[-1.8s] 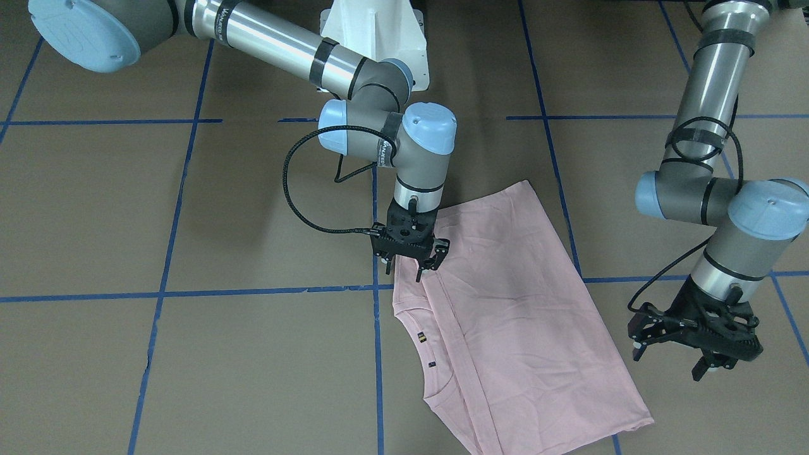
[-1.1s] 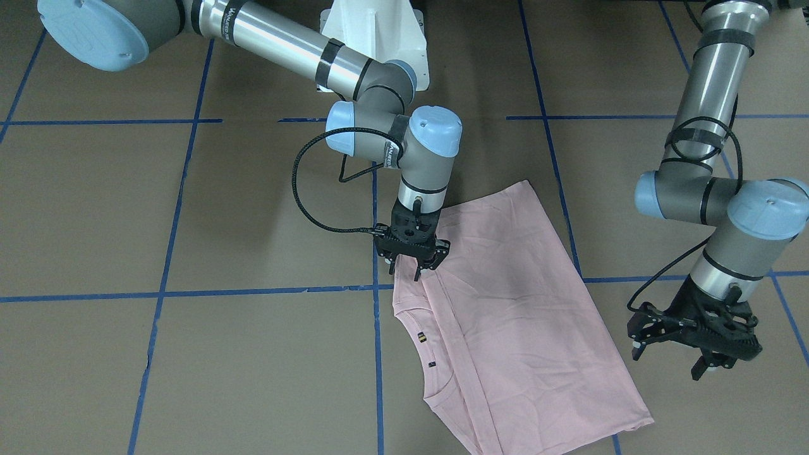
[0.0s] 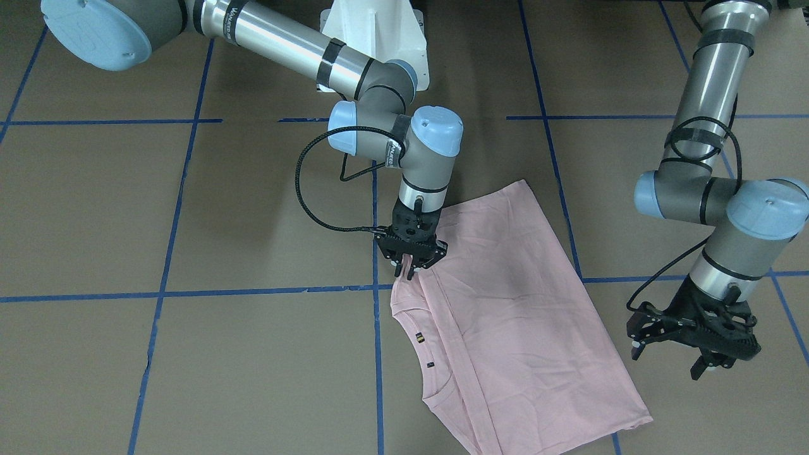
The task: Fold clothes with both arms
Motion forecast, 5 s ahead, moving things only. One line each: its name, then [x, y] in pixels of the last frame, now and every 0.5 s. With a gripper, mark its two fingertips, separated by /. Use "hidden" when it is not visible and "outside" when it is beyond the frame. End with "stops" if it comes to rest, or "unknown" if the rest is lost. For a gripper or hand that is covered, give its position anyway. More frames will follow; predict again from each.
pink T-shirt: [516, 329] [515, 326] [461, 290] [403, 250] [401, 248] stops
robot's left gripper: [691, 376]/[636, 358] [690, 375]/[635, 357] [687, 372]/[633, 353] [683, 370]/[629, 352] [677, 369]/[624, 350] [637, 335]/[587, 320] [553, 220]/[509, 208] [485, 151]/[449, 149] [458, 134]/[435, 136] stops
robot's right gripper: [410, 276]/[398, 273] [406, 268]/[405, 268] [384, 239]/[383, 239] [334, 184]/[333, 184] [318, 167]/[306, 166] [310, 137]/[271, 138] [317, 122]/[274, 126] [309, 130]/[266, 134] stops

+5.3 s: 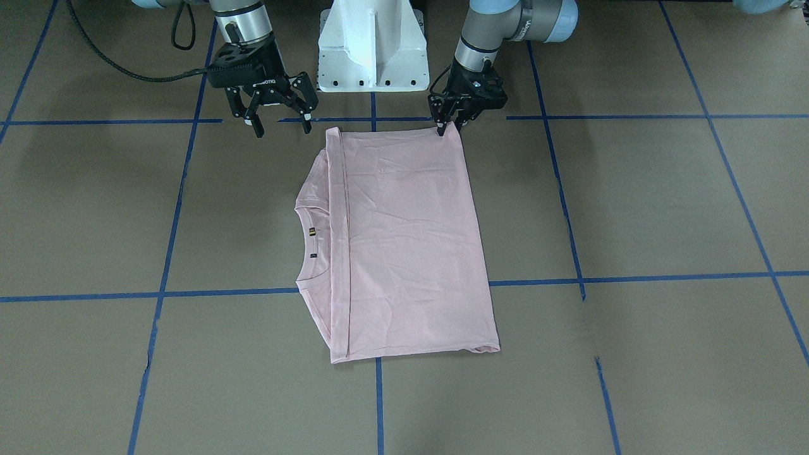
robot's left gripper: [455, 136]/[438, 138] [446, 136]/[445, 136] [443, 135]/[442, 135] [440, 134]/[439, 134] [439, 133]/[438, 133] [439, 133]/[438, 134] [439, 134]/[438, 134] [439, 134]/[438, 134] [439, 133]/[438, 134] [439, 133]/[438, 133] [435, 122]/[434, 122]
robot's right gripper: [308, 132]/[264, 136] [311, 135]/[268, 138] [335, 145]/[300, 142] [344, 148]/[320, 144] [343, 148]/[323, 144] [341, 148]/[323, 145] [340, 150]/[322, 147] [340, 150]/[324, 147] [338, 151]/[325, 149] [330, 151]/[330, 151] [328, 142]/[327, 142]

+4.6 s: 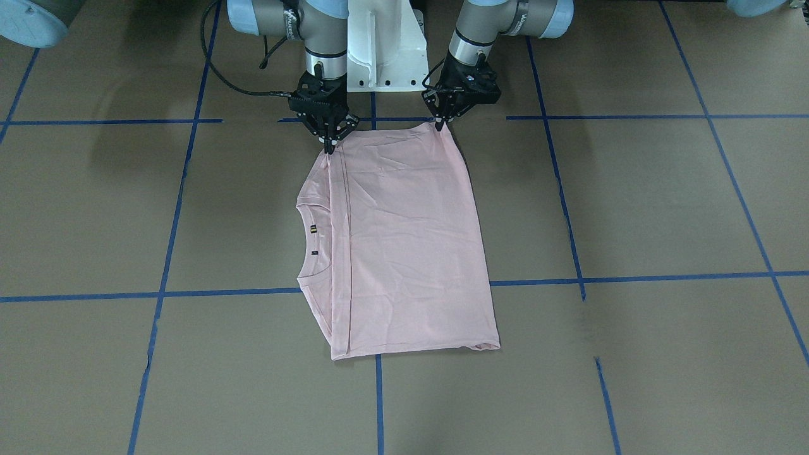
pink T-shirt: [398, 244] [396, 235] [393, 221] [388, 204] [383, 187] [383, 195] [384, 206] stops
robot's left gripper: [439, 133]/[437, 133] [435, 112]/[434, 112] [435, 50]/[433, 50] [437, 61]/[435, 61] [445, 108]/[444, 108] [454, 189]/[453, 189] [496, 273]/[468, 272] [536, 259]/[485, 247] [633, 226]/[571, 207] outside/[773, 189] outside
robot's right gripper: [330, 151]/[330, 151] [325, 133]/[324, 133] [303, 72]/[302, 72] [307, 75]/[306, 75] [316, 134]/[315, 134] [322, 200]/[321, 200] [337, 269]/[312, 265] [315, 288]/[263, 284] [170, 296]/[105, 303] outside outside

